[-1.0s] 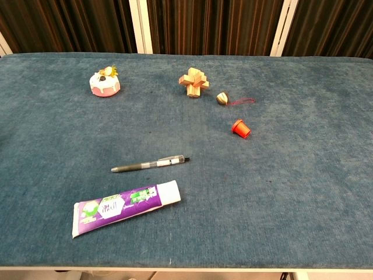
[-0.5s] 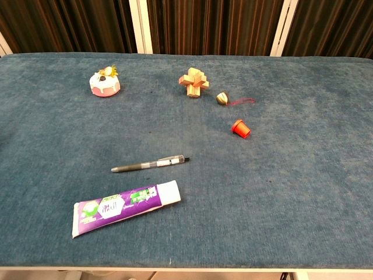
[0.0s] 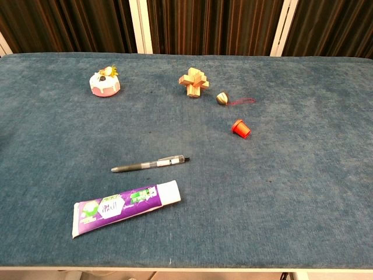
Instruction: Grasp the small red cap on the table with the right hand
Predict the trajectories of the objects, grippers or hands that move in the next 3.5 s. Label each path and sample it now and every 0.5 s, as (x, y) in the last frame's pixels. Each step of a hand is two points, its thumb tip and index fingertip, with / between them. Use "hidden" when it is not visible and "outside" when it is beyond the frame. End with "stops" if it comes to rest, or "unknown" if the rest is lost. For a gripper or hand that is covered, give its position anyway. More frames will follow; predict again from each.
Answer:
right robot hand: outside (361, 157)/(337, 107) (284, 146)/(262, 105) (263, 139)/(245, 104) (255, 142)/(240, 114) (245, 138)/(235, 120) (239, 138)/(231, 122) (239, 136)/(233, 120)

